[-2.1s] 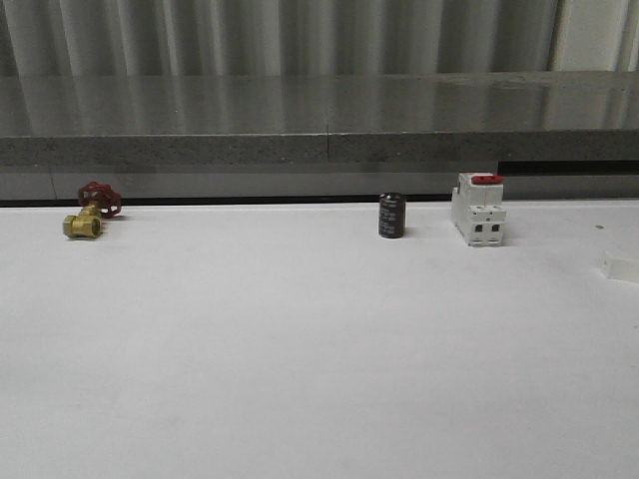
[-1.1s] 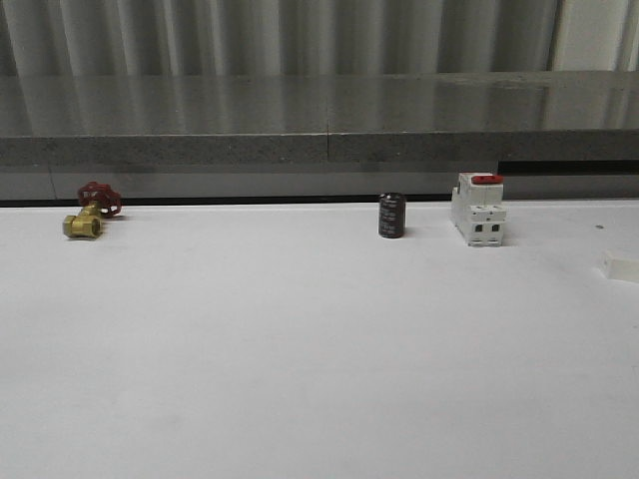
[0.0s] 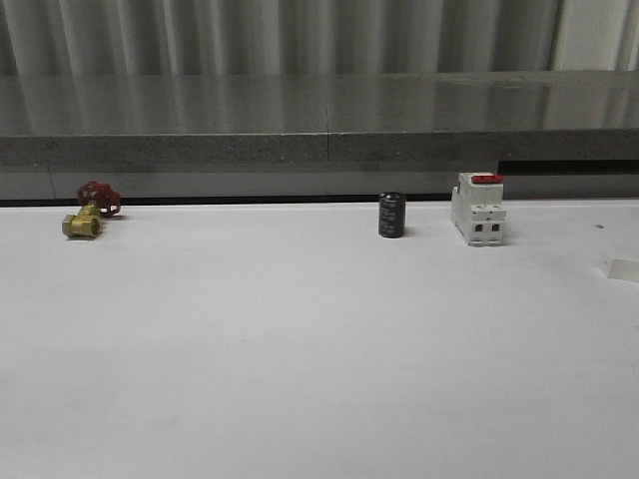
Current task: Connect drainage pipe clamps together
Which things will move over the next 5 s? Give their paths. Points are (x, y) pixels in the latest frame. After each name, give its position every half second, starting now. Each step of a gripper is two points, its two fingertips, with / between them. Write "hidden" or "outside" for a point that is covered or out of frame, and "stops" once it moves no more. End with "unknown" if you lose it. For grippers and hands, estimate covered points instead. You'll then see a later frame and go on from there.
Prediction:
white half-ring pipe clamp: hidden hidden hidden hidden (12, 239) (144, 274) (187, 300) (187, 304) stops
robot's left gripper: outside outside outside outside outside (118, 262)/(135, 262) (137, 296)/(154, 296) (126, 305)/(161, 304) (121, 185)/(141, 185) outside outside

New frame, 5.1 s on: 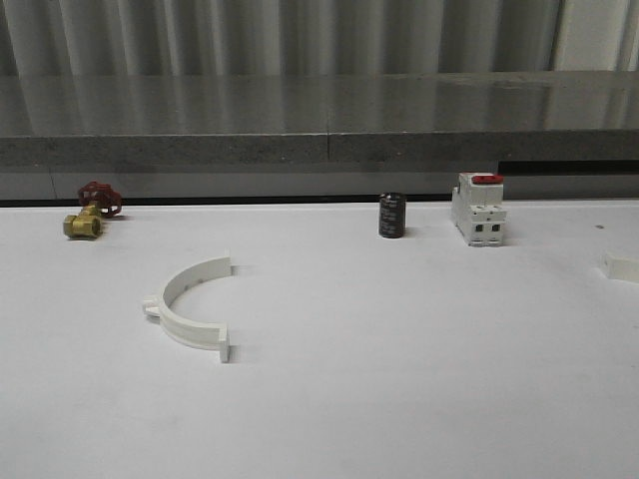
white half-ring pipe clamp: (625, 268) (625, 268) (625, 268) (625, 268) (625, 268) (625, 268) (625, 268) (624, 256) (606, 242) (486, 255) (361, 271)
robot's right gripper: outside outside outside outside outside outside outside outside outside (491, 233)/(516, 233) (376, 270)/(399, 268)

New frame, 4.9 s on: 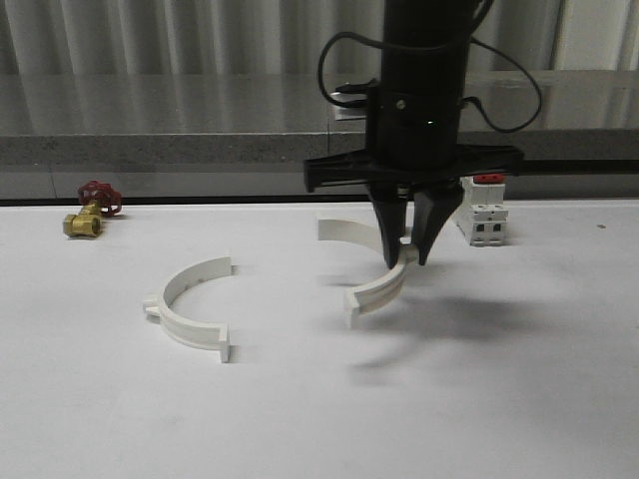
white half-ring pipe clamp: (370, 267) (325, 284) (281, 300) (269, 303) stops
robot's right gripper: (392, 265)/(415, 264) (324, 275)/(346, 274) (299, 297)/(321, 297) (284, 293)/(316, 294) (284, 243)/(320, 242) (404, 184)/(404, 184) outside outside outside outside outside

